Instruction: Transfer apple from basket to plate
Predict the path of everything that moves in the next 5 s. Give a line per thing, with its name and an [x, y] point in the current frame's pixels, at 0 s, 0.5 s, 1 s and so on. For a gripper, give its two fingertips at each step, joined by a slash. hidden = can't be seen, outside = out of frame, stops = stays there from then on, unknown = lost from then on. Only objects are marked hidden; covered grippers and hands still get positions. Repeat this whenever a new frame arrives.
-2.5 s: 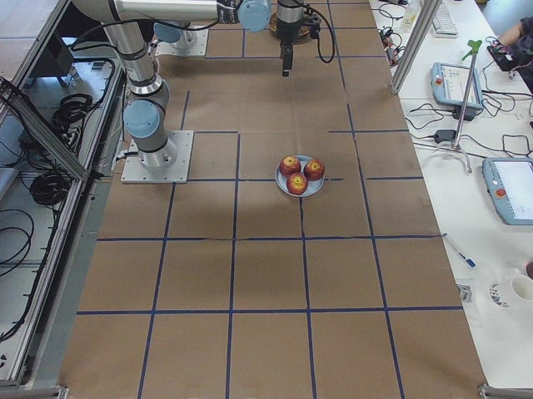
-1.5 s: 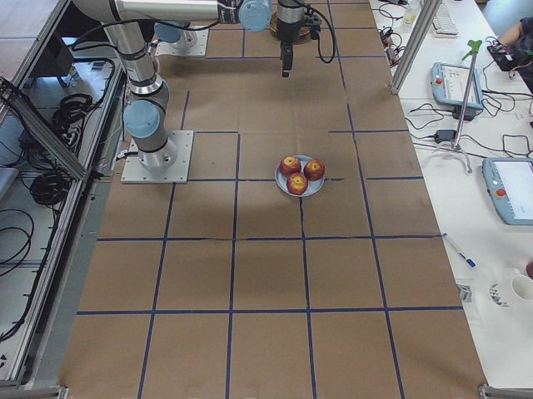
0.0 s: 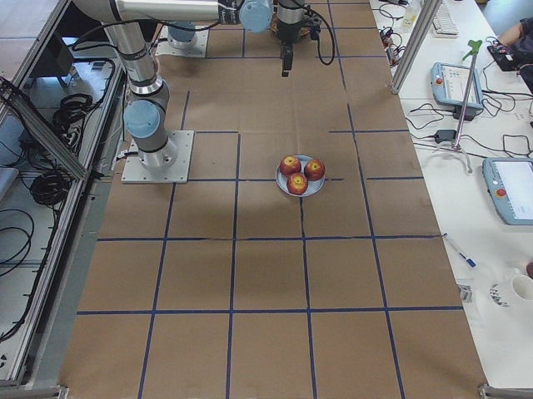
red-yellow apple: hidden hidden hidden hidden hidden hidden hidden [294, 55] [296, 64] [298, 76] [300, 86]
robot's left gripper: [280, 2]/[278, 12] [295, 4]/[292, 14] [294, 12]/[292, 21] [296, 17]/[292, 27] [296, 21]/[293, 29] [300, 20]/[298, 26] [298, 25]/[297, 32] [293, 48]/[293, 56] [297, 68]/[297, 76] [299, 78]/[298, 86] [300, 80]/[298, 88]

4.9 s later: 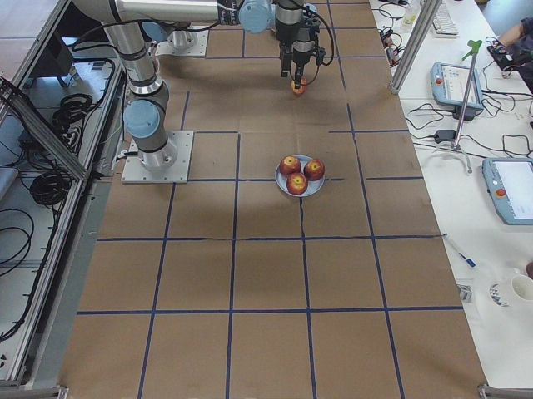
red-yellow apple: [300, 86] [300, 86] [300, 86] [300, 86] [300, 86] [300, 86] [300, 86] [300, 86] [301, 86] [303, 89] [309, 103]
robot's left gripper: [300, 80]/[298, 88] [299, 78]/[297, 89] [304, 60]/[302, 72] [308, 17]/[308, 29] outside/[307, 4] outside stops
robot's right gripper: [283, 60]/[284, 77] [283, 61]/[284, 77] [283, 61]/[284, 77] [284, 60]/[285, 76] [293, 57]/[293, 72] [306, 51]/[307, 65] [306, 64]/[307, 77] [303, 76]/[303, 89] [300, 82]/[300, 94] [303, 82]/[303, 90] [314, 72]/[314, 80]

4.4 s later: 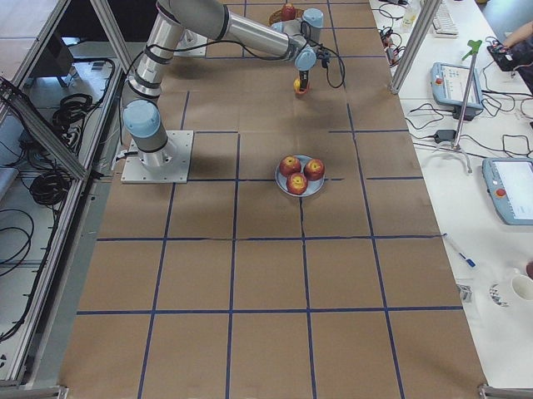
red-yellow apple: [301, 86] [308, 100] [314, 115] [313, 131] [306, 150] [301, 163] stops
robot's right gripper: [301, 84]/[302, 92] [312, 71]/[312, 79] [317, 94]/[320, 104] [306, 139]/[311, 151] [298, 157]/[303, 168] [299, 161]/[303, 172] [298, 161]/[303, 172] [297, 159]/[303, 173] [300, 152]/[309, 170] [310, 125]/[319, 143] [299, 80]/[306, 98]

